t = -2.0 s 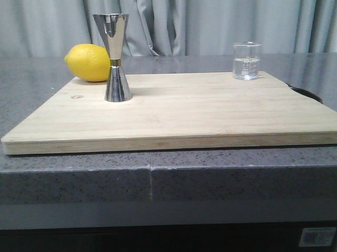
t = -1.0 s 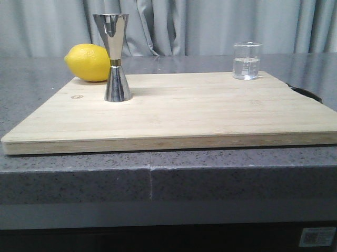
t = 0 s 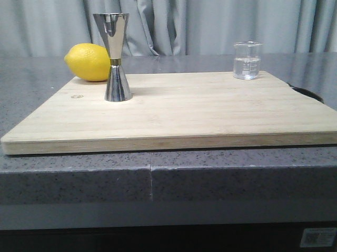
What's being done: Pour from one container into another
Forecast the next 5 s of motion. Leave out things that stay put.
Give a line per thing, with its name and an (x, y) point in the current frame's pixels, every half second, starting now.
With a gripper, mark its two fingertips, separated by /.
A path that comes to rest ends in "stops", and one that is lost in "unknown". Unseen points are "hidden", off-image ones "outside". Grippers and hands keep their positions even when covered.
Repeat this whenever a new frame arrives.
robot's left gripper: outside outside outside outside outside outside (67, 29)/(72, 25) (105, 46)/(109, 45) (116, 52)/(120, 51) (121, 53)/(125, 54) (122, 56)/(126, 57)

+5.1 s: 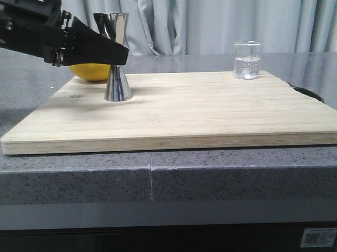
steel jigger: (114, 57) (114, 56) (115, 56) (115, 56) (116, 52) (117, 46) (118, 44) (121, 43) (127, 44) stops
robot's left gripper: (122, 56)/(126, 57) (122, 56)/(126, 57) (123, 56)/(125, 57) (122, 56)/(125, 57) (123, 52)/(126, 52) (125, 46)/(127, 46) (125, 44)/(128, 43) (130, 44)/(133, 43) (134, 44)/(137, 44) stops
robot's right gripper: outside outside outside outside outside (309, 4)/outside (271, 46)/(314, 44) (253, 56)/(292, 51) (244, 55)/(281, 50) (234, 49)/(270, 44) (230, 55)/(263, 51)

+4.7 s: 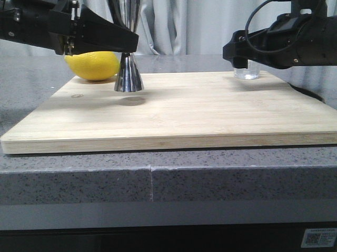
steel jigger: (127, 44) (127, 44) (127, 44) (127, 44) (127, 44) (127, 44) (130, 43) (150, 32) (156, 30) stops
small glass beaker: (247, 61) (247, 61) (247, 61) (245, 61) (245, 61) (242, 43) hidden hidden hidden hidden hidden
robot's left gripper: (134, 44)/(137, 44) (134, 44)/(137, 44) (134, 44)/(137, 44) (134, 44)/(137, 44) (134, 44)/(137, 44) (134, 44)/(137, 44) (139, 43)/(141, 43) (159, 24)/(162, 24) (163, 24)/(166, 23) stops
robot's right gripper: (231, 51)/(265, 47) (232, 55)/(260, 52) (236, 55)/(257, 52) (236, 55)/(255, 53) (235, 56)/(254, 53) (234, 36)/(253, 32) outside outside outside outside outside

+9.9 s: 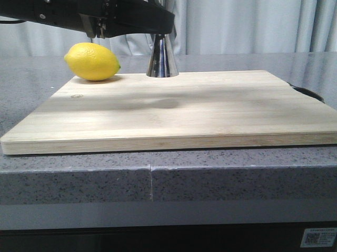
steel jigger: (162, 30) (162, 30) (163, 31) (165, 31) (168, 31) stops
robot's left gripper: (169, 24)/(171, 23) (169, 24)/(171, 23) (169, 24)/(171, 23) (169, 24)/(171, 23) (175, 24)/(177, 23) stops

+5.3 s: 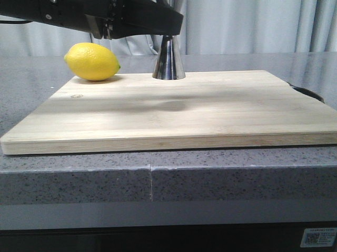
small glass beaker: hidden hidden hidden hidden hidden hidden hidden hidden (259, 47) (255, 61) (253, 63)
robot's right gripper: outside outside outside outside outside outside (245, 4)/outside (233, 42)/(247, 37) (252, 44)/(266, 40) (248, 56)/(261, 52) (245, 61)/(258, 56)

